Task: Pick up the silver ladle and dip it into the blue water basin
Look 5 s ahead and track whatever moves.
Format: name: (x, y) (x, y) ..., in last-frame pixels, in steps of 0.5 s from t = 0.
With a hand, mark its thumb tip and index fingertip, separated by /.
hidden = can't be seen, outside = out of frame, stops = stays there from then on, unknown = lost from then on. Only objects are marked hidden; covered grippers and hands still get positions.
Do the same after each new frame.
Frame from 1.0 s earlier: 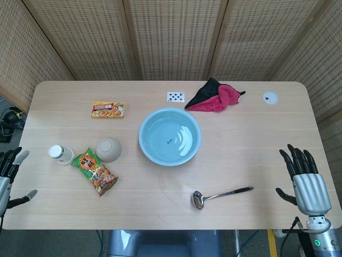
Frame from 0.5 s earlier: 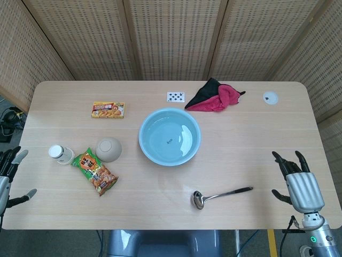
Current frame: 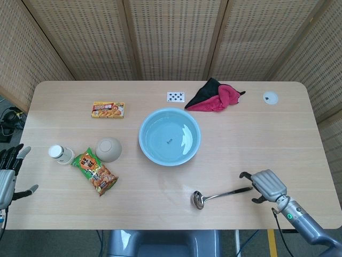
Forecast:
silver ladle: (219, 196) (219, 196) (219, 196) (219, 196) (218, 196) (217, 193) (215, 182) (206, 157) (188, 135) (185, 122) (190, 123)
right robot hand: (252, 200)/(240, 177) (238, 197)/(232, 187) (239, 196)/(236, 189) (239, 194)/(237, 190) (238, 193)/(237, 188) (239, 189)/(237, 184) (238, 179)/(236, 173) (231, 154)/(230, 149) (212, 132)/(211, 127) (206, 118)/(204, 114) (208, 117)/(205, 113)

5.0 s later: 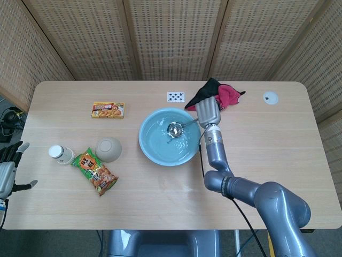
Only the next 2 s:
silver ladle: (190, 123) (189, 131) (190, 136) (192, 134) (194, 130)
right robot hand: (208, 117)/(205, 113) (209, 124)/(206, 120) (210, 134)/(208, 130) (210, 133)/(209, 129) (210, 130)/(212, 125)

